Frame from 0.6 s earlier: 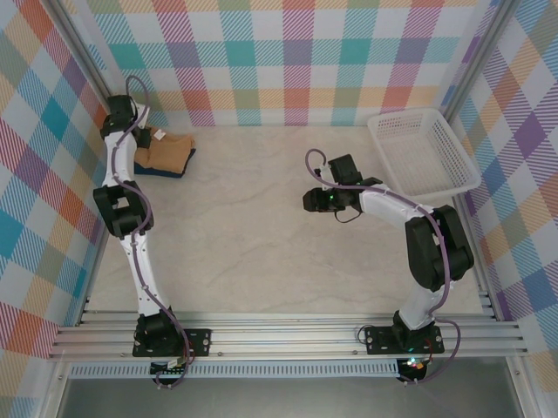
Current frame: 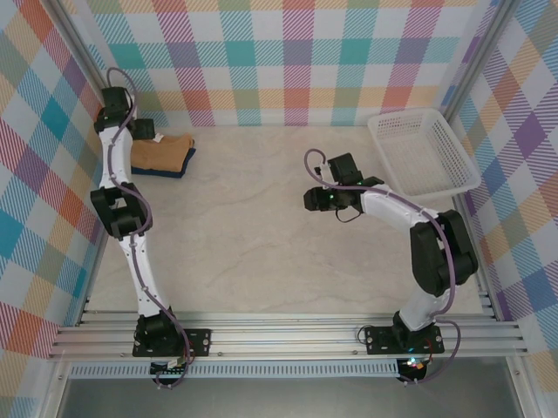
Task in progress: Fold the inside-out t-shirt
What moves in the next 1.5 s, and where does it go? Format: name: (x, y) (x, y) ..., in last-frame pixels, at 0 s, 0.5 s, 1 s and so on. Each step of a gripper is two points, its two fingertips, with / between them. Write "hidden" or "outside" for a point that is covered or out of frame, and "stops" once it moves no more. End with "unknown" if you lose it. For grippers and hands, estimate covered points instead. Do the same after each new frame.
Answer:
robot's left gripper: (118, 131)/(145, 130) (139, 165)/(168, 151) (155, 214)/(184, 202) (173, 215)/(202, 210)
robot's right gripper: (307, 202)/(318, 201) (330, 186)/(360, 180) (360, 206)/(390, 201) (365, 201)/(395, 198)

